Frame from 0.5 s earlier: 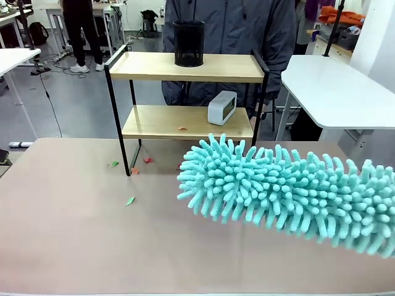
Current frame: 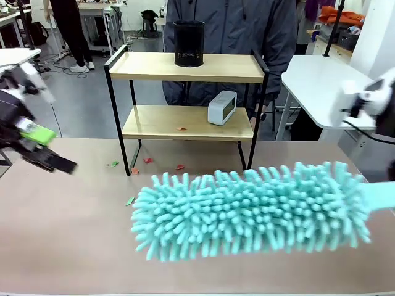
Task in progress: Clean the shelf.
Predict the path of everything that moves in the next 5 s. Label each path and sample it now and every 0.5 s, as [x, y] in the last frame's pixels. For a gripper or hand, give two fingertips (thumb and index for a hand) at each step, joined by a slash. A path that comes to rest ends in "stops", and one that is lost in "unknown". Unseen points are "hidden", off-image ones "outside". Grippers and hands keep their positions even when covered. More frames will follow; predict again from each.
turquoise microfiber duster: [296, 207] [263, 200] [230, 193] [223, 191] [222, 194] [221, 197] [220, 200] [193, 174] [90, 70] [15, 26] [49, 70]
hand on the right: [252, 121]/[254, 129] [253, 123]/[255, 132] [254, 125]/[256, 134] [254, 128]/[257, 138] [254, 128]/[257, 138] [254, 126]/[256, 136] [253, 124]/[255, 134] [254, 120]/[255, 130] stops
robot's left gripper: [48, 142]/[71, 167] [106, 174]/[121, 198] [132, 183]/[146, 210] [139, 188]/[152, 215] [151, 214]/[154, 220] [148, 222]/[151, 228] [148, 225]/[150, 229] [132, 220]/[135, 224] [21, 93]/[31, 101] outside/[2, 42] [50, 81]/[52, 87]
robot's right gripper: outside [361, 200]/[365, 197] [330, 195]/[332, 192] [321, 193]/[324, 190] [321, 194]/[324, 190] [321, 195]/[323, 191] [316, 198]/[329, 182] [322, 189]/[346, 162] [383, 159]/outside [365, 158]/[388, 120] [372, 158]/outside

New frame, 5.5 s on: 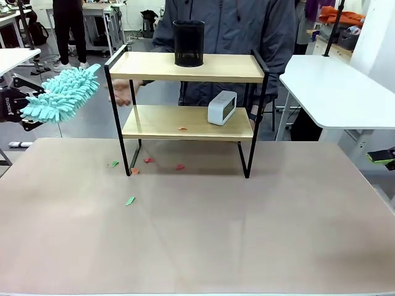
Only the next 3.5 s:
turquoise microfiber duster: [63, 91] [64, 90] [67, 89] [70, 86] [94, 66] [123, 43] [152, 52] [151, 54]
hand on the left: [104, 85]/[109, 99] [98, 72]/[95, 77] [95, 64]/[87, 64] [99, 64]/[90, 64] [122, 78]/[114, 79] [149, 96]/[143, 97] [165, 101]/[160, 103] [165, 102]/[159, 104]
hand on the right: [249, 122]/[251, 130] [249, 122]/[251, 131] [249, 123]/[250, 131] [248, 122]/[249, 130] [246, 119]/[247, 128] [243, 116]/[244, 125] [236, 112]/[236, 121] [235, 113]/[235, 122]
robot's left gripper: [64, 97]/[65, 102] [65, 94]/[65, 100] [62, 85]/[64, 109] [63, 85]/[65, 107] [43, 74]/[52, 109] [35, 94]/[48, 131] [52, 120]/[59, 155] [46, 115]/[54, 150]
robot's right gripper: [372, 158]/outside [372, 158]/outside [372, 158]/outside [372, 158]/outside [372, 158]/outside [339, 156]/[360, 117] [316, 155]/[330, 117] [319, 153]/[334, 115]

